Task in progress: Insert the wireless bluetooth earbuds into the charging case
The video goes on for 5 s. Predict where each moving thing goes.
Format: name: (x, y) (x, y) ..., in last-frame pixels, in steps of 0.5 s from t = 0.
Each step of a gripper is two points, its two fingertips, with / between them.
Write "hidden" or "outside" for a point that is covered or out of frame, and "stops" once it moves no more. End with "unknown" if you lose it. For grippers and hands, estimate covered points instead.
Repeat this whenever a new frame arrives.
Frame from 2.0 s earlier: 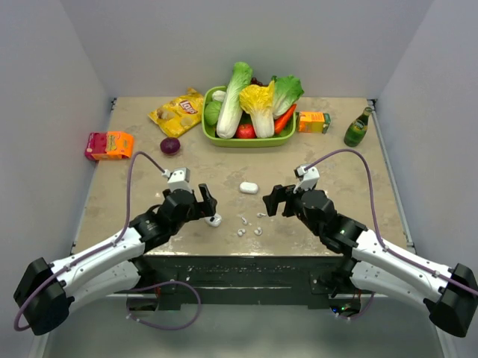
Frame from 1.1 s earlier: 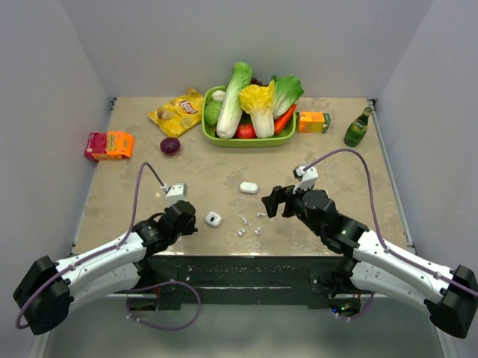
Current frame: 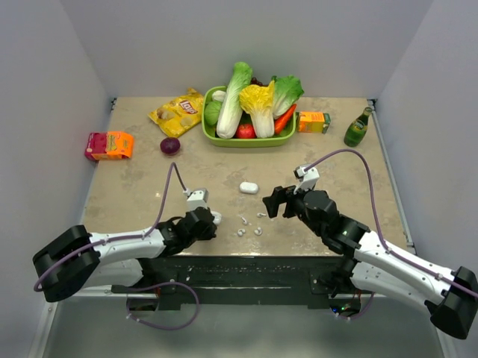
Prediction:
robot's left gripper: (215, 227)/(215, 227) (209, 229)/(216, 229) (194, 227)/(219, 228) (196, 224)/(221, 227) (201, 221)/(223, 224) (203, 217)/(221, 219) (203, 216)/(223, 218) (203, 218)/(222, 218) stops

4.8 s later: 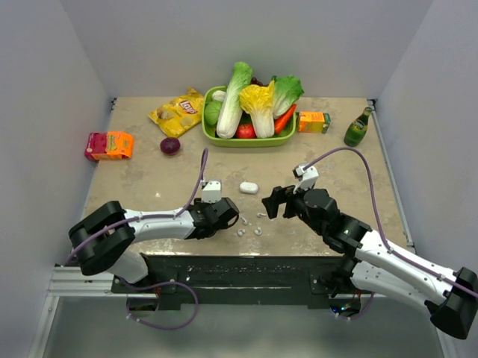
white charging case with dark spot: hidden (225, 200) (233, 201) (238, 203) (238, 204) (238, 204) (238, 204) (239, 203) (237, 203) (235, 205) (235, 206)
robot's left gripper: (206, 220)/(221, 220) (215, 201)/(230, 205) (233, 192)/(244, 206) (236, 195)/(246, 211) (237, 196)/(246, 211) (237, 196)/(246, 211) (235, 196)/(245, 212) (234, 196)/(244, 212) (231, 196)/(241, 211) stops
robot's right gripper: (263, 199)/(286, 192) (260, 184)/(283, 177) (249, 191)/(272, 180) (243, 198)/(263, 186) (237, 204)/(256, 191) (238, 201)/(258, 190) (240, 199)/(260, 188) (245, 194)/(265, 185) (247, 193)/(260, 186) (239, 199)/(252, 191) (236, 199)/(245, 194)

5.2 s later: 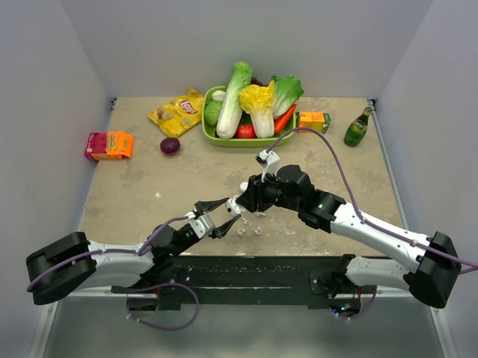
white charging case with dark spot: (235, 207) (235, 206) (240, 203) (249, 204) (248, 213) (249, 216) (249, 215) (249, 215) (243, 213) (235, 210) (226, 208)
robot's left gripper: (230, 199)/(241, 214) (230, 199)/(240, 214) (232, 190)/(250, 215) (234, 194)/(250, 219) (249, 206)/(253, 232) (253, 214)/(254, 227) (253, 214)/(255, 226) (254, 214)/(255, 223) (252, 214)/(254, 222) (231, 212)/(234, 220) (231, 207)/(234, 214)
robot's right gripper: (237, 200)/(243, 196) (239, 199)/(240, 198) (244, 193)/(245, 193) (252, 193)/(253, 193) (249, 202)/(250, 201) (249, 204)/(249, 204) (248, 205)/(249, 204) (248, 205)/(249, 204) (243, 208)/(255, 189) (264, 201)/(276, 196) (256, 215)/(266, 210)

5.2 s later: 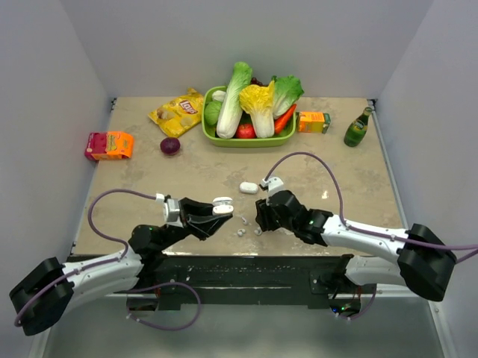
white charging case with dark spot: (223, 207) (223, 211) (224, 215) (225, 215) stops
robot's left gripper: (229, 206)/(231, 214) (219, 206)/(221, 214) (230, 215)/(232, 223) (231, 215)/(233, 223) stops
robot's right gripper: (256, 219)/(265, 214) (256, 212)/(265, 208) (256, 211)/(265, 206) (263, 209)/(264, 209) (261, 220)/(261, 220) (258, 219)/(258, 219) (258, 213)/(258, 213) (257, 212)/(259, 211) (259, 204)/(270, 201) (259, 208)/(271, 205) (260, 209)/(270, 206)

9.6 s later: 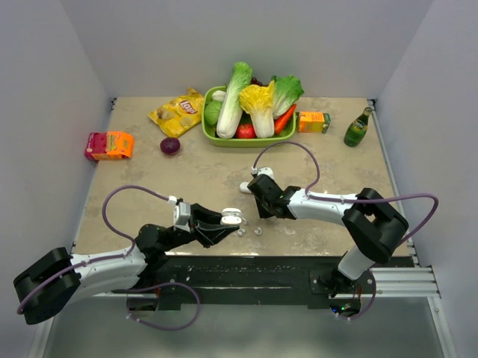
white charging case with dark spot: (232, 217) (232, 214) (232, 211) (247, 190) (259, 178) (258, 173) stops
white stemmed earbud: hidden hidden (266, 178) (270, 169) (262, 166) hidden hidden hidden hidden hidden hidden
robot's left gripper: (237, 218)/(239, 226) (237, 217)/(239, 225) (237, 212)/(240, 218) (251, 191)/(254, 198) (265, 177)/(269, 185) (265, 171)/(269, 179) stops
robot's right gripper: (262, 211)/(265, 210) (267, 213)/(268, 213) (266, 179)/(266, 179) (268, 169)/(269, 168) (262, 166)/(262, 166) (259, 166)/(259, 166) (256, 166)/(256, 165) (254, 166)/(255, 165) (253, 168)/(253, 167) stops

